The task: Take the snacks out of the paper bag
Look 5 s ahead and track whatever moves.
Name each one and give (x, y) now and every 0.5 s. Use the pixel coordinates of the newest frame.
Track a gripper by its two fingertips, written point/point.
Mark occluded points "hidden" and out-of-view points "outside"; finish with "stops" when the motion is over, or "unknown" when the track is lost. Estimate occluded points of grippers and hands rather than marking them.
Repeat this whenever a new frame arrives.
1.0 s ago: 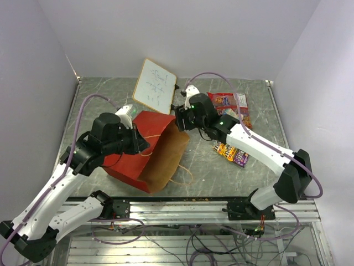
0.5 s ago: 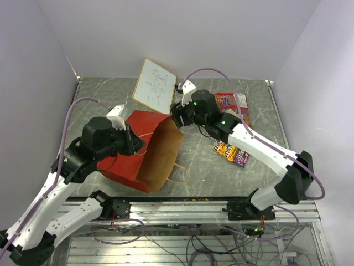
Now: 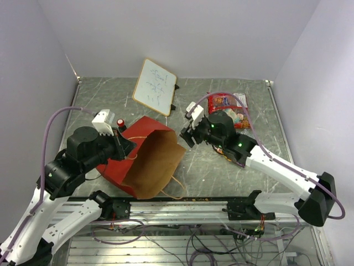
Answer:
red paper bag: (141, 158) (136, 158) (134, 159) (132, 160) (131, 159) (131, 160) (132, 161) (136, 162) (137, 162) (145, 156) (165, 139)
brown candy packet: hidden (128, 159) (128, 160) hidden hidden hidden hidden hidden (147, 155) hidden hidden
robot's left gripper: (135, 144)/(135, 144) (127, 141)/(127, 141) (127, 142)/(127, 142) (127, 140)/(127, 140) (132, 139)/(132, 139) (140, 139)/(141, 139) (141, 138)/(141, 138) (134, 137)/(134, 137) (135, 134)/(136, 134) (142, 124)/(142, 124) (168, 102)/(168, 101)
robot's right gripper: (180, 133)/(188, 123) (178, 143)/(182, 129) (143, 178)/(139, 165) (129, 174)/(125, 163) (123, 173)/(118, 161) (116, 172)/(111, 160) (115, 165)/(115, 164) (125, 166)/(125, 165) (145, 163)/(145, 162) (159, 142)/(159, 141) (210, 74)/(212, 74)

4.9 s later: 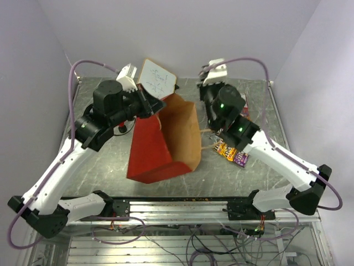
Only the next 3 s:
red paper bag: (164, 140) (171, 131) (165, 134) (162, 135) stops
robot's left gripper: (165, 104)/(165, 104) (159, 118)/(160, 118) (137, 128)/(145, 126) (115, 127)/(137, 121) (98, 127)/(121, 121) (102, 121)/(123, 115) (94, 114)/(112, 108)
robot's right gripper: (202, 76)/(204, 76) (241, 98)/(242, 98) (247, 133)/(248, 133) (234, 137)/(246, 142) (217, 126)/(236, 130) (224, 111)/(242, 115) (253, 95)/(269, 101)

